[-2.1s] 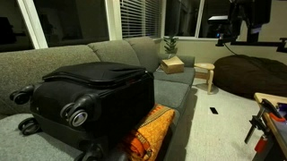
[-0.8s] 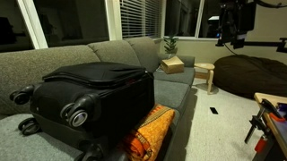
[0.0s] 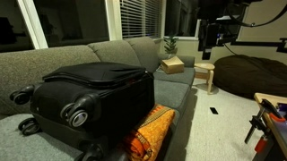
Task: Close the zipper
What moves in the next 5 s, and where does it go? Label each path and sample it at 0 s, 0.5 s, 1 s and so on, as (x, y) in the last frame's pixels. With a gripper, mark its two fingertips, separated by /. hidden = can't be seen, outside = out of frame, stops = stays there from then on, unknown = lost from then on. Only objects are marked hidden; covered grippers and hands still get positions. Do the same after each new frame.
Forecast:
gripper: (200, 51)/(205, 59) (188, 57)/(189, 66) (180, 61)/(179, 69) (178, 61)/(178, 69) (173, 62)/(171, 69) (169, 66)/(166, 74) (162, 67)/(159, 75) (157, 68)/(153, 76) (155, 71)/(151, 78) (153, 72)/(149, 79) (152, 75)/(148, 80)

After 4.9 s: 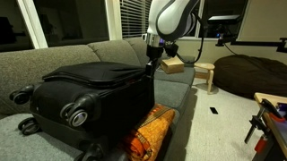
zipper pull: (148, 73) (148, 73) (148, 73) (147, 73) (146, 73) (144, 74) (142, 74) stops
gripper: (152, 75)/(148, 80) (151, 76)/(148, 80) (151, 77)/(150, 78) (150, 77)/(150, 78) (150, 77)/(150, 78) (148, 77)/(147, 79) (145, 78)/(145, 80) (139, 80)/(138, 82) (134, 82)/(134, 87) (138, 76)/(137, 87) (144, 71)/(141, 82)

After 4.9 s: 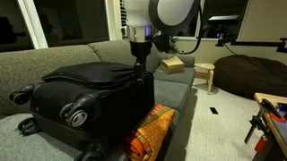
gripper: (143, 71)/(140, 83) (148, 71)/(143, 81) (149, 72)/(143, 81) (148, 73)/(143, 81) (147, 72)/(141, 81) (146, 77)/(143, 82) (146, 79)/(145, 80) (146, 79)/(145, 80) (145, 80)/(144, 81) (140, 84)/(140, 86) (141, 83)/(138, 89)

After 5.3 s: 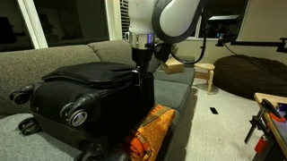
gripper: (143, 79)/(138, 88) (146, 75)/(139, 85) (148, 73)/(141, 84) (147, 73)/(141, 83) (147, 73)/(140, 83) (146, 73)/(140, 83) (143, 79)/(140, 83) (146, 76)/(141, 82) (150, 72)/(141, 81) stops

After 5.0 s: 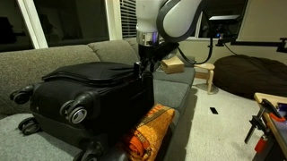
gripper: (151, 71)/(141, 80) (151, 71)/(141, 80) (151, 71)/(140, 79) (151, 63)/(140, 70) (151, 59)/(140, 66) (152, 62)/(140, 69) (154, 64)/(143, 72) (157, 68)/(148, 77) (156, 68)/(147, 77) (154, 69)/(145, 77) (153, 69)/(145, 77)

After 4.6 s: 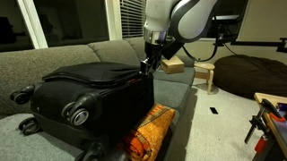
gripper: (153, 69)/(146, 77) (153, 69)/(145, 77) (150, 72)/(147, 75) (149, 73)/(148, 74) (151, 71)/(146, 76) (153, 68)/(144, 77) (152, 71)/(144, 82) (149, 68)/(144, 78) (147, 69)/(145, 79) (146, 72)/(145, 82) (147, 75)/(146, 86)

